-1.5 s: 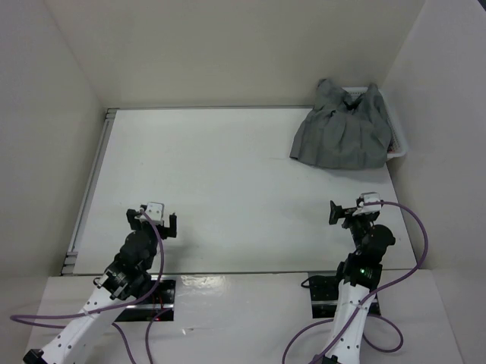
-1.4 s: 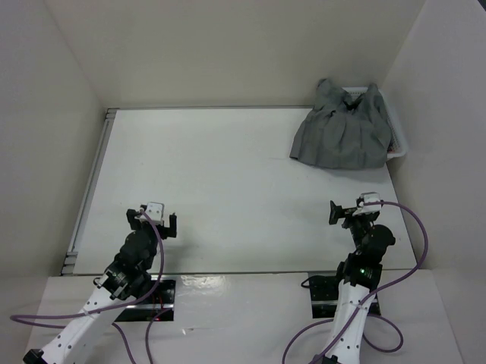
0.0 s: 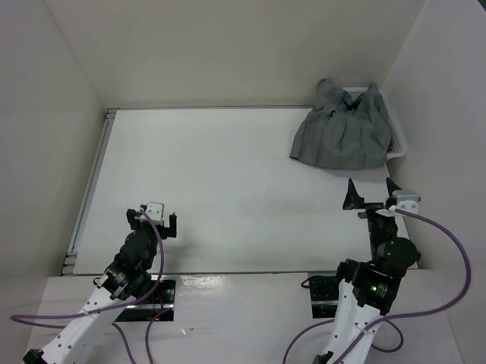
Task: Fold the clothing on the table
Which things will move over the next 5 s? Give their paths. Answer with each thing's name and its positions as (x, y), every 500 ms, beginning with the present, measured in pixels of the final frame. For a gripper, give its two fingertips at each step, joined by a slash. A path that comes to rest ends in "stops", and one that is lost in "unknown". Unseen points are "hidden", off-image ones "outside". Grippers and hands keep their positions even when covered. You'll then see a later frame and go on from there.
robot's left gripper: (147, 208)/(174, 212) (147, 208)/(174, 212) (149, 209)/(176, 213) (149, 209)/(175, 213) (142, 191)/(169, 204) (77, 148)/(117, 150) (109, 134)/(142, 137) (136, 151)/(162, 149) (143, 157)/(168, 156) (139, 164)/(165, 164) (141, 164)/(166, 165)
robot's right gripper: (352, 176)/(387, 176) (362, 139)/(389, 144) (364, 147)/(390, 153) (352, 151)/(379, 155) (349, 158)/(375, 160) (365, 138)/(396, 141) (342, 151)/(367, 154) (331, 140)/(356, 140) (323, 111)/(346, 112) (310, 110)/(328, 110) (319, 115)/(321, 115)

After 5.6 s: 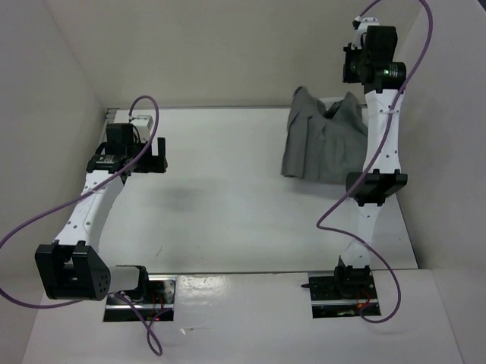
gray pleated skirt: (327, 139) (318, 149) (318, 149) (318, 149) (318, 149) (318, 149) (316, 149) (287, 173) (258, 197) (229, 221) (229, 222)
white plastic basket: (344, 133) (336, 139) stops
robot's left gripper: (141, 163)/(167, 164) (142, 162)/(167, 163) (143, 162)/(168, 164) (145, 165)/(170, 167) (145, 166)/(170, 167) (145, 166)/(170, 168) (145, 167)/(170, 169) (138, 163)/(164, 165) (111, 165)/(143, 166) (118, 173)/(148, 174) (120, 174)/(149, 175)
robot's right gripper: (344, 75)/(344, 75) (319, 110)/(334, 108) (334, 109)/(356, 107) (332, 118)/(353, 117) (331, 117)/(352, 116) (340, 128)/(344, 128) (345, 118)/(345, 118) (306, 90)/(306, 90) (256, 128)/(256, 128) (202, 170)/(207, 152) (279, 159)/(297, 149)

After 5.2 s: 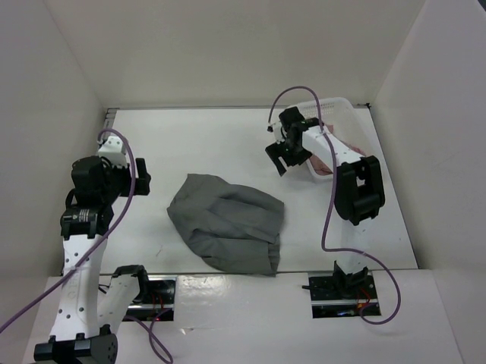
gray pleated skirt: (229, 223) (229, 223) (229, 223) (229, 223) (229, 223) (229, 223) (229, 223) (228, 217) (226, 208) (213, 192) (213, 192)
white plastic basket: (336, 139) (344, 132) (353, 125) (356, 122) stops
pink garment: (333, 148) (342, 141) (352, 134) (354, 132) stops
robot's left gripper: (121, 174)/(150, 175) (122, 174)/(150, 175) (122, 174)/(151, 175) (122, 174)/(151, 176) (134, 176)/(160, 178) (165, 201)/(178, 201) (169, 208)/(177, 208) (185, 216)/(185, 216) (186, 162)/(186, 162) (197, 147)/(217, 151) (133, 141)/(156, 137)
robot's right gripper: (281, 174)/(298, 164) (295, 174)/(313, 165) (303, 153)/(322, 147) (295, 131)/(314, 127) (289, 123)/(309, 120) (252, 150)/(271, 136) (261, 151)/(280, 138) (262, 150)/(282, 137) (271, 149)/(291, 137) (275, 147)/(295, 136) (258, 138)/(277, 128)

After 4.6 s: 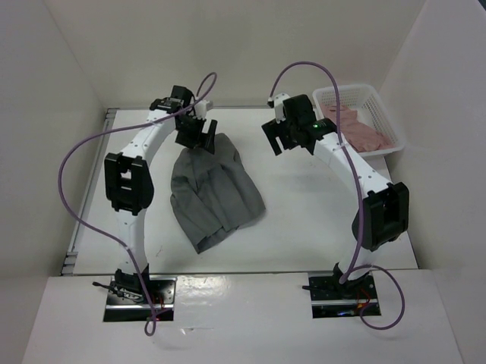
robot's left gripper: (194, 148)/(213, 151) (138, 149)/(160, 145) (150, 180)/(167, 175) stops
robot's right gripper: (275, 147)/(295, 136) (253, 137)/(271, 128) (231, 128)/(247, 120) (215, 155)/(228, 147) (221, 154)/(221, 154) (220, 120)/(220, 120) (211, 130)/(226, 119) (216, 141)/(230, 131) (216, 150)/(230, 140) (215, 149)/(229, 139) (220, 145)/(222, 144)

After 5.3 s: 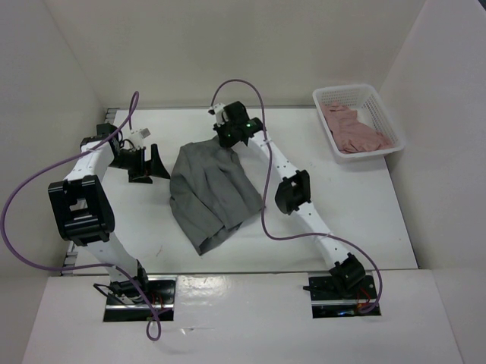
gray pleated skirt: (213, 193) (217, 166) (222, 152) (205, 191) (216, 197) (205, 207) (210, 206) (223, 196) (235, 188) stops
robot's left gripper: (153, 181)/(170, 177) (162, 180)/(174, 175) (160, 169)/(168, 168) (145, 164)/(152, 163) (148, 162)/(151, 162) (148, 159)/(152, 161) (149, 162)/(152, 164) (161, 168)/(165, 170) (181, 181)/(189, 181) (189, 156)/(205, 158) (204, 173)/(220, 174)
robot's right gripper: (220, 145)/(220, 145) (212, 100)/(212, 100) (188, 129)/(188, 129) (202, 127)/(202, 127) (199, 141)/(199, 141) (181, 165)/(181, 165) (243, 134)/(243, 134) (239, 146)/(253, 134) (240, 144)/(256, 131) (262, 148)/(279, 136) (268, 150)/(285, 139)

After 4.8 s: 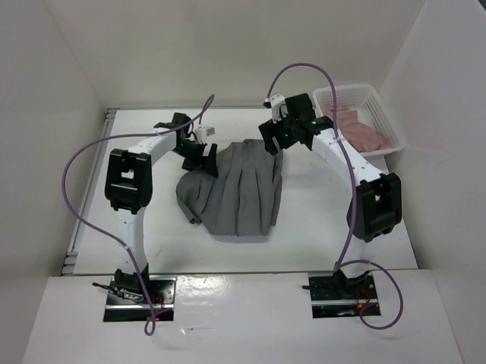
gray pleated skirt: (235, 188) (235, 188) (232, 183) (214, 160) (213, 153) (239, 176) stops
robot's left gripper: (201, 174)/(217, 176) (207, 173)/(220, 174) (211, 160)/(211, 160) (176, 66)/(176, 66) (246, 151)/(251, 156) (239, 136)/(252, 150) (178, 165)/(198, 173) (160, 169)/(180, 171) (163, 169)/(182, 171) (165, 172)/(183, 173) (165, 173)/(184, 175)
robot's right gripper: (266, 149)/(283, 138) (270, 155)/(286, 145) (270, 159)/(286, 151) (290, 147)/(307, 141) (291, 152)/(307, 146) (294, 149)/(310, 142) (255, 167)/(269, 153) (242, 180)/(256, 163) (247, 185)/(260, 169) (241, 194)/(254, 177) (242, 192)/(255, 176)

